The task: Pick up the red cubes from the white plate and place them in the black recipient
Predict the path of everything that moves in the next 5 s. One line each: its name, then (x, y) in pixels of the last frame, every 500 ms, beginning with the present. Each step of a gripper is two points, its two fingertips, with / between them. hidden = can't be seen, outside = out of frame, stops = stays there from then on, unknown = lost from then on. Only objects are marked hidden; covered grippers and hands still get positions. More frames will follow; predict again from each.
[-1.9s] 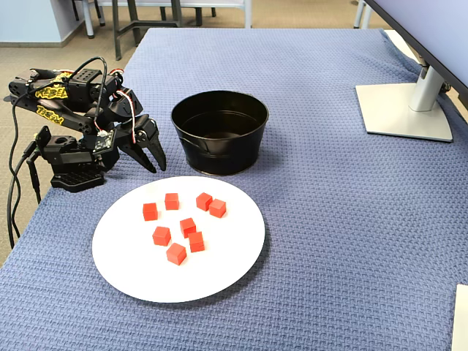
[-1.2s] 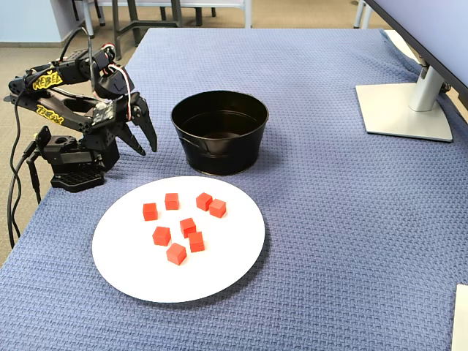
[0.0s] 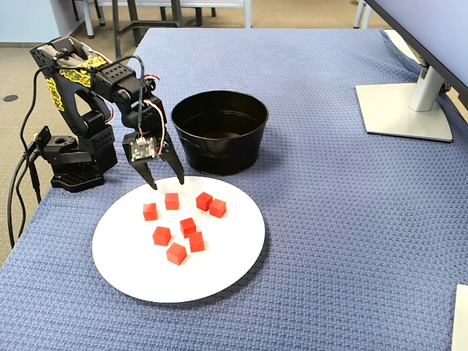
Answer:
red cube: (172, 201) (172, 201) (170, 201) (175, 154) (207, 112) (214, 132) stops
red cube: (150, 211) (150, 211) (150, 211) (150, 211) (150, 211) (150, 211) (150, 211) (150, 211) (149, 212) (147, 208) (158, 170)
gripper: (161, 192)/(175, 190) (164, 202)/(177, 201) (166, 206)/(169, 205) (167, 167)/(170, 166) (206, 109)/(208, 108) (183, 119)/(203, 111) (146, 191)/(162, 189) (137, 211)/(152, 207) (139, 221)/(153, 216) (139, 222)/(144, 221) (154, 179)/(157, 179)

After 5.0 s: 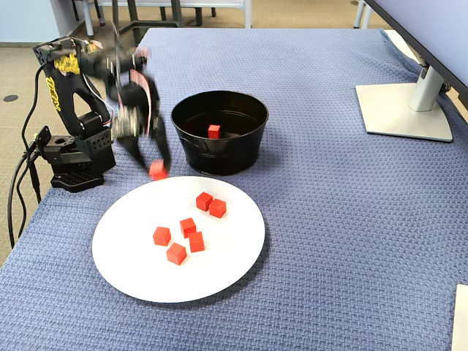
red cube: (158, 170) (201, 141) (207, 136) stops
red cube: (162, 235) (162, 235) (162, 235) (162, 235) (162, 235) (162, 235) (163, 230) (180, 186) (213, 133) (224, 137) (224, 137)
gripper: (154, 179)/(157, 179) (195, 102)/(211, 93) (172, 169)/(189, 165) (146, 222)/(158, 222) (148, 238)/(162, 239) (151, 243)/(161, 244) (158, 238)/(161, 239) (168, 192)/(170, 192) (211, 107)/(219, 103) (197, 157)/(218, 151) (191, 195)/(204, 194)

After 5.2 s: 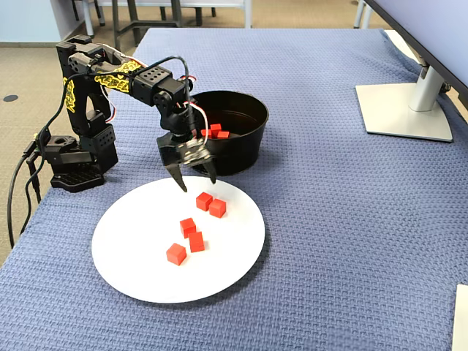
red cube: (204, 201) (204, 201) (204, 201) (202, 203) (198, 207) (195, 207) (197, 203) (208, 173) (222, 128) (244, 137) hidden
gripper: (190, 195)/(206, 190) (189, 193)/(203, 184) (192, 203)/(204, 194) (194, 211)/(202, 205) (198, 216)/(201, 214) (193, 218)/(197, 215) (193, 216)/(195, 215) (202, 176)/(205, 175) (224, 107)/(227, 106) (217, 150)/(251, 136) (210, 206)/(233, 204)

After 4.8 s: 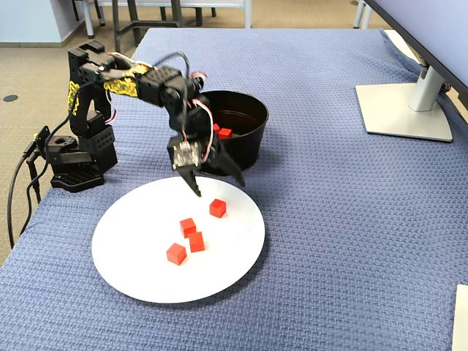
red cube: (218, 208) (218, 208) (218, 208) (218, 208) (218, 208) (217, 208) (215, 173) (216, 155) (218, 145) (219, 138) (219, 138)
gripper: (206, 197)/(238, 192) (207, 216)/(225, 220) (212, 204)/(227, 209) (212, 202)/(224, 206) (213, 210)/(224, 214) (216, 211)/(218, 211) (215, 185)/(217, 185) (213, 107)/(216, 107) (212, 124)/(239, 112) (184, 193)/(214, 187) (174, 209)/(201, 204)

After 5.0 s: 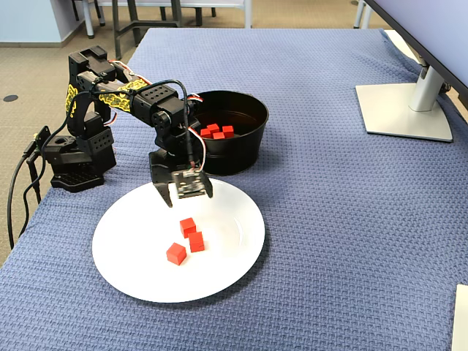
red cube: (188, 227) (188, 227) (188, 227) (188, 207) (187, 186) (187, 173) hidden hidden hidden hidden hidden
red cube: (196, 241) (196, 241) (196, 241) (196, 241) (196, 241) (196, 241) (196, 241) (196, 241) (196, 241) (196, 241) (198, 208)
gripper: (174, 209)/(201, 204) (170, 225)/(194, 215) (176, 236)/(199, 229) (175, 238)/(191, 233) (180, 236)/(182, 235) (199, 140)/(201, 139) (205, 110)/(231, 96) (188, 187)/(218, 179) (182, 235)/(209, 232) (186, 246)/(210, 244) (191, 248)/(204, 247)

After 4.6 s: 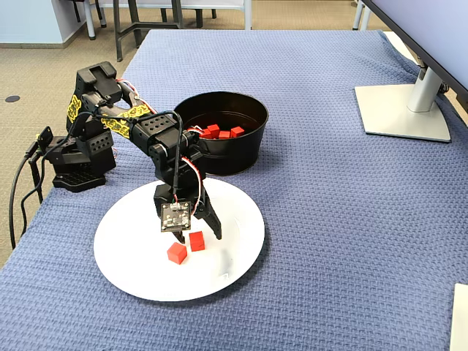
red cube: (196, 241) (199, 199) (202, 158) (209, 119) hidden hidden hidden hidden hidden hidden hidden
red cube: (176, 254) (176, 254) (176, 254) (176, 254) (176, 254) (176, 254) (176, 254) (176, 254) (173, 243) (195, 153) (213, 126)
gripper: (187, 247)/(210, 245) (191, 248)/(195, 247) (184, 213)/(186, 212) (211, 112)/(214, 110) (194, 155)/(229, 142) (168, 229)/(195, 230) (170, 249)/(190, 254) (169, 256)/(186, 261) (170, 256)/(173, 257) (201, 142)/(203, 141) (194, 116)/(222, 99)

